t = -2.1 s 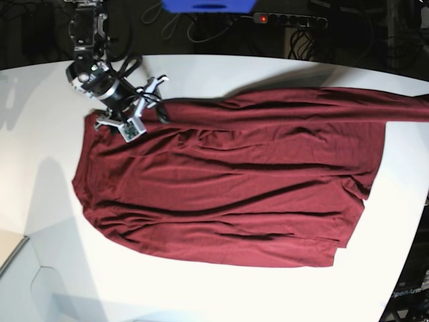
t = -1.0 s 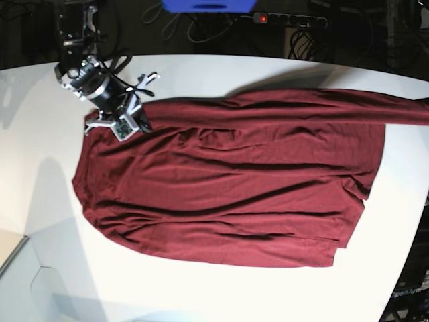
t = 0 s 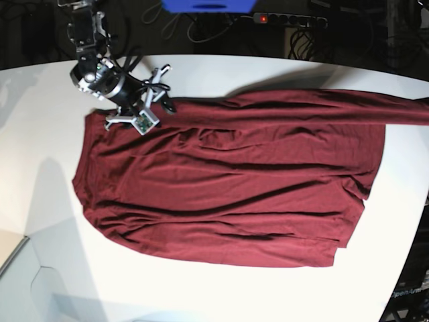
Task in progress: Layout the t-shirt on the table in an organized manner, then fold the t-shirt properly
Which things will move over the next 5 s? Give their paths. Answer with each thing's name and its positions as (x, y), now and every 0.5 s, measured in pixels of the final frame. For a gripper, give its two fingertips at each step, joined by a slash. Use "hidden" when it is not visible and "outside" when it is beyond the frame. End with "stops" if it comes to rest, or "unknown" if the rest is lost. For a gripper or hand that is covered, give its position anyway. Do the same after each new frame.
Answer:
dark red t-shirt: (233, 176) (233, 177) (233, 178) (233, 178) (233, 178) (233, 178) (233, 182) (233, 185) stops
robot's left gripper: outside outside outside outside outside outside outside outside (413, 148)/(413, 150) (392, 144)/(391, 146) (400, 153)/(399, 154)
robot's right gripper: (174, 115)/(161, 127) (175, 121)/(162, 132) (170, 124)/(168, 126) (165, 127)/(163, 129) (167, 124)/(161, 129) (165, 122)/(164, 123) (156, 133)/(154, 134) (145, 134)/(143, 135) (138, 147)/(136, 148) (131, 158)/(130, 159) (131, 160)/(129, 161)

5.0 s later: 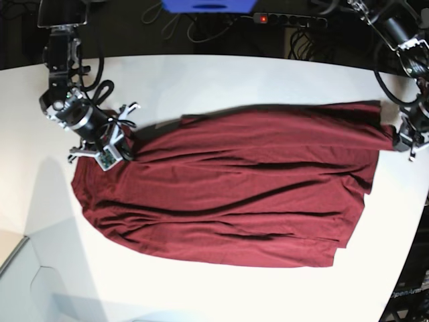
dark red t-shirt: (232, 187) (231, 187) (231, 187) (231, 187) (231, 187) (231, 187) (231, 186) (232, 180) (231, 175) (230, 169) (229, 167)
robot's left gripper: (400, 153)/(399, 154) (395, 164)/(395, 165) (386, 149)/(382, 157) (402, 119)/(391, 139) (384, 118)/(373, 131) (386, 111)/(377, 120) (378, 120)/(374, 123) (393, 124)/(393, 124) (402, 134)/(402, 134) (405, 124)/(404, 125) (405, 125)/(404, 125)
robot's right gripper: (131, 160)/(129, 161) (131, 159)/(130, 160) (131, 159)/(129, 160) (131, 158)/(130, 159) (132, 158)/(130, 159) (132, 158)/(130, 159) (132, 158)/(130, 159) (135, 139)/(133, 140) (137, 119)/(135, 120) (131, 114)/(130, 115) (137, 100)/(123, 113)

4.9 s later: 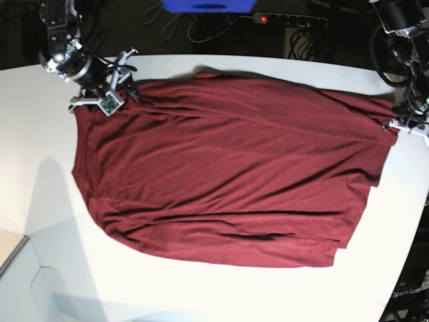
robot's left gripper: (405, 124)/(404, 125) (405, 125)/(404, 125) (405, 125)/(404, 126) (404, 125)/(404, 125) (405, 126)/(404, 126) (403, 125)/(400, 127) (397, 123)/(387, 128) (396, 119)/(375, 130) (398, 120)/(378, 132) (402, 113)/(382, 126) (390, 120)/(378, 126)
robot's right gripper: (137, 99)/(123, 111) (167, 84)/(148, 101) (208, 63)/(191, 81) (216, 68)/(200, 85) (213, 73)/(205, 81) (211, 72)/(203, 81) (211, 72)/(203, 81) (208, 72)/(200, 81) (206, 75)/(199, 83) stops

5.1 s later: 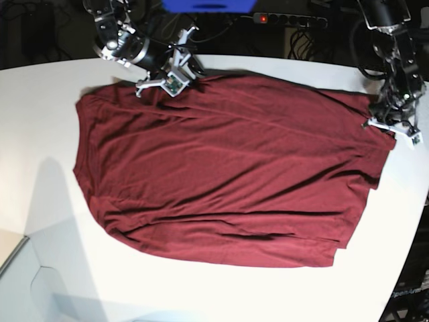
dark red t-shirt: (229, 167) (228, 168) (229, 167) (229, 167) (229, 167) (229, 170) (229, 176) (225, 183) (220, 190) stops
robot's left gripper: (387, 122)/(378, 127) (382, 128)/(379, 129) (397, 135)/(395, 135) (398, 146)/(397, 147) (398, 145)/(397, 146) (398, 145)/(397, 146) (400, 152)/(399, 153) (402, 184)/(401, 185) (386, 188)/(384, 189) (385, 197)/(383, 199) (380, 213)/(370, 220)
robot's right gripper: (203, 76)/(195, 84) (201, 75)/(193, 84) (192, 85)/(189, 87) (201, 89)/(197, 94) (217, 69)/(202, 88) (216, 77)/(208, 86) (208, 98)/(207, 100) (201, 134)/(200, 136) (184, 152)/(183, 153) (181, 151)/(180, 153) (173, 157)/(159, 169)

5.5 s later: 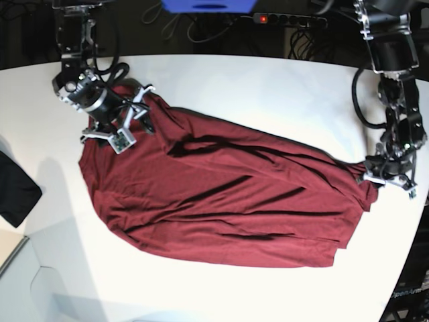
dark red t-shirt: (219, 191) (219, 191) (219, 190) (220, 189) (232, 184) (237, 182) (237, 182) (238, 182) (241, 188) (243, 191) (244, 192)
robot's left gripper: (384, 183)/(373, 188) (383, 171)/(373, 177) (375, 176)/(364, 181) (374, 172)/(373, 172) (397, 167)/(397, 167) (397, 162)/(396, 163) (397, 162)/(396, 162) (397, 161)/(396, 161) (398, 157)/(397, 157) (405, 159)/(405, 159) (407, 158)/(406, 159)
robot's right gripper: (153, 135)/(135, 147) (153, 129)/(135, 141) (153, 124)/(136, 137) (152, 123)/(134, 136) (141, 115)/(122, 127) (147, 96)/(126, 111) (158, 89)/(142, 101) (143, 104)/(142, 105) (121, 131)/(120, 131) (119, 143)/(118, 144) (118, 151)/(114, 153)

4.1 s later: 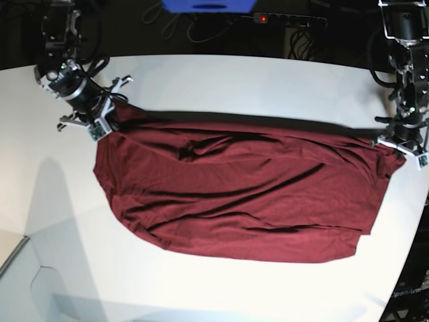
dark red t-shirt: (241, 188) (243, 191) (244, 191) (243, 187) (245, 185) (245, 177) (237, 165) (228, 157) (221, 152) (217, 150) (217, 150)
robot's left gripper: (398, 157)/(397, 157) (405, 159)/(404, 159) (407, 158)/(406, 159) (408, 159)/(407, 159) (407, 158)/(406, 159) (399, 138)/(398, 138) (386, 123)/(385, 123) (384, 115)/(383, 115) (393, 112)/(373, 116) (427, 147)/(408, 155) (406, 176)/(388, 185)
robot's right gripper: (120, 130)/(119, 130) (119, 148)/(118, 149) (119, 149)/(113, 153) (123, 125)/(108, 137) (126, 112)/(120, 116) (109, 101)/(107, 103) (83, 94)/(81, 96) (79, 84)/(76, 86) (79, 83)/(62, 91) (63, 90)/(44, 99) (51, 87)/(33, 95)

